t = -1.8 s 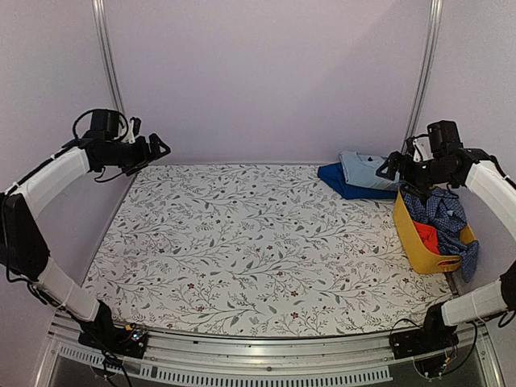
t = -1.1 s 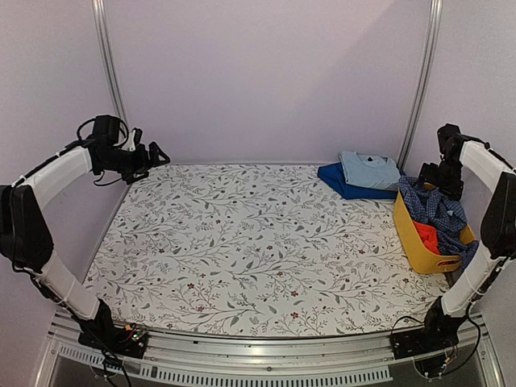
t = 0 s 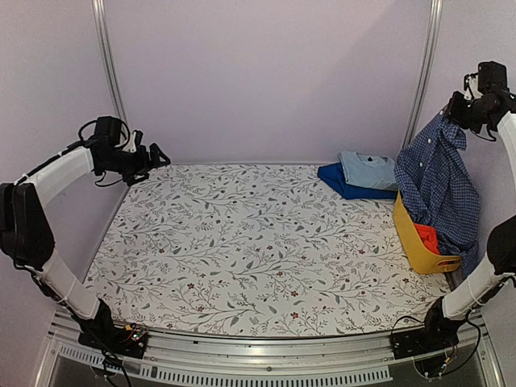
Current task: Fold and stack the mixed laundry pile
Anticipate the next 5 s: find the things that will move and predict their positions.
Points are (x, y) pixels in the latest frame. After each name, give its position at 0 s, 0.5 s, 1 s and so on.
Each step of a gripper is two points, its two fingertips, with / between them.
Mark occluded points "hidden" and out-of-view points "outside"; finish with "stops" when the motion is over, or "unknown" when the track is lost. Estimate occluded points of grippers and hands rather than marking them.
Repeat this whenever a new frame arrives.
blue checked shirt: (440, 186) (382, 153) (279, 136) (263, 190) (249, 244) (248, 246) (248, 246) (242, 243) (231, 225) (233, 226) (235, 228)
robot's left gripper: (149, 176)/(169, 162) (150, 172)/(170, 157) (146, 169)/(166, 153) (140, 172)/(161, 155) (172, 206)/(195, 200) (193, 238)/(212, 237) (212, 236)/(221, 235) (203, 222)/(203, 222) (206, 184)/(206, 184) (184, 223)/(198, 227) (220, 208)/(237, 213)
robot's right gripper: (446, 113)/(447, 114) (407, 38)/(408, 39) (272, 31)/(272, 32) (315, 135)/(318, 143) (328, 186)/(344, 191) (297, 235)/(312, 235) (299, 253)/(314, 254) (287, 251)/(302, 253) (273, 204)/(289, 208) (287, 194)/(303, 197) (276, 190)/(293, 193)

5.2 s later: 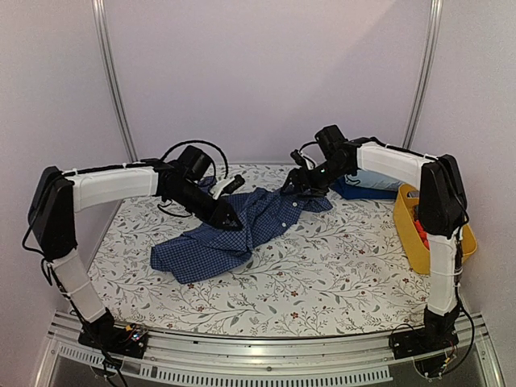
blue checked shirt: (235, 228) (238, 247) (245, 254) (252, 267) (253, 269) (254, 269) (256, 268) (256, 268) (256, 267) (256, 260) (258, 245)
robot's left gripper: (236, 226)/(242, 229) (276, 222)/(276, 222) (337, 227)/(337, 229) (249, 176)/(261, 194) (167, 215)/(189, 208) (204, 203)/(226, 197) (200, 196)/(200, 196) (202, 163)/(224, 159) (217, 197)/(242, 200) (220, 165)/(220, 165) (242, 90)/(242, 90)
robot's right gripper: (281, 194)/(298, 197) (304, 173)/(321, 177) (308, 170)/(323, 175) (287, 223)/(303, 222) (285, 195)/(308, 192) (299, 219)/(307, 218) (339, 240)/(342, 239) (339, 195)/(362, 198) (312, 190)/(334, 190) (304, 190)/(322, 185) (306, 177)/(318, 170)

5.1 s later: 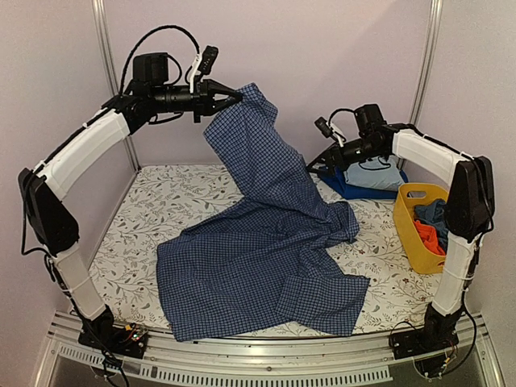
blue checked shirt: (258, 240) (258, 245) (260, 277) (259, 277) (258, 277) (257, 277) (260, 271) (267, 263) (274, 258) (272, 257) (271, 253)
robot's left gripper: (241, 97)/(241, 97) (230, 120)/(230, 120) (226, 285)/(226, 285) (214, 252)/(214, 252) (211, 239)/(211, 239) (208, 227)/(208, 227) (206, 191)/(206, 191) (243, 200)/(244, 237) (168, 187)/(183, 198) (186, 219)/(195, 232) (197, 215)/(202, 221)
robot's right gripper: (307, 171)/(316, 162) (309, 181)/(314, 171) (322, 221)/(328, 206) (312, 260)/(317, 239) (306, 252)/(310, 229) (302, 252)/(304, 236) (298, 212)/(298, 212) (310, 166)/(311, 165) (333, 149)/(334, 149) (329, 149)/(330, 149) (330, 143)/(331, 142)

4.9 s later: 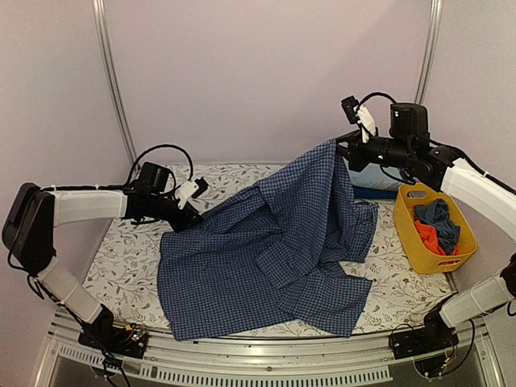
blue checked shirt: (271, 253) (270, 248) (243, 198) (235, 193) (233, 204) (231, 214) (240, 229) stops
robot's left gripper: (197, 215)/(202, 221) (191, 218)/(191, 218) (151, 99)/(151, 99) (109, 57)/(109, 57) (53, 1)/(53, 1) (144, 112)/(145, 112) (158, 138)/(179, 146) (152, 150)/(177, 152) (202, 232)/(219, 248) (236, 284)/(242, 309) (250, 218)/(265, 220)
robot's right gripper: (330, 143)/(330, 143) (334, 140)/(334, 140) (339, 87)/(339, 87) (351, 46)/(351, 46) outside (343, 88)/(344, 88) (303, 119)/(326, 115) (313, 160)/(332, 159) (311, 219)/(325, 224) (308, 212)/(321, 217) (306, 211)/(320, 217)

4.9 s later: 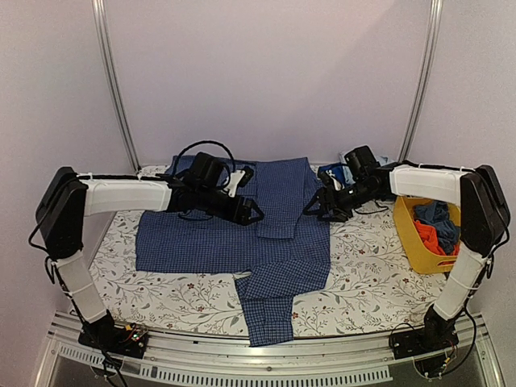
blue checked shirt: (244, 227) (244, 227) (244, 227) (244, 224) (244, 225) (244, 225) (244, 225) (244, 224) (240, 217) (236, 209) (235, 207)
robot's left gripper: (248, 214)/(263, 218) (255, 235)/(267, 232) (262, 229)/(264, 228) (234, 144)/(236, 143) (212, 176)/(228, 175) (246, 284)/(248, 305) (262, 301)/(264, 319) (274, 311)/(274, 327) (283, 216)/(283, 217) (262, 154)/(262, 154) (254, 146)/(254, 146)
robot's right gripper: (305, 212)/(318, 219) (316, 211)/(330, 217) (319, 211)/(333, 218) (323, 209)/(337, 216) (324, 205)/(337, 212) (321, 209)/(332, 216) (324, 221)/(336, 228) (328, 229)/(340, 236) (329, 221)/(343, 227) (335, 219)/(347, 211) (314, 234)/(325, 220)

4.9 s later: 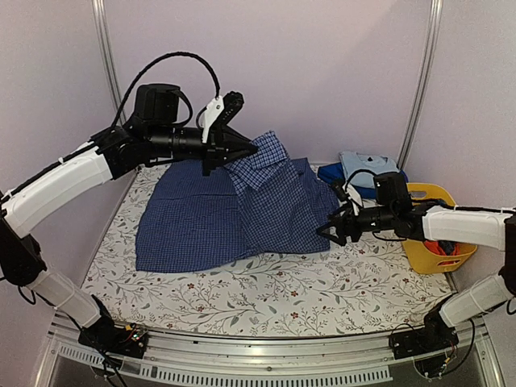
blue checked shirt: (235, 207) (233, 205) (235, 208) (235, 209) (243, 208) (246, 212) (244, 215) (245, 215) (245, 215) (247, 217) (249, 218)
robot's left gripper: (255, 148)/(256, 149) (249, 147)/(249, 148) (246, 159)/(246, 160) (245, 161)/(245, 162) (261, 219)/(260, 228) (177, 210)/(191, 227) (164, 241)/(174, 258) (148, 266)/(155, 280) (150, 265)/(156, 275) (154, 271)/(154, 271) (156, 275)/(156, 275)
robot's right gripper: (317, 232)/(328, 218) (307, 227)/(317, 213) (300, 216)/(303, 210) (300, 224)/(301, 219) (312, 211)/(312, 210) (324, 211)/(324, 210) (324, 218)/(324, 218) (323, 221)/(323, 221) (323, 221)/(323, 221) (322, 221)/(322, 221) (328, 219)/(328, 219)

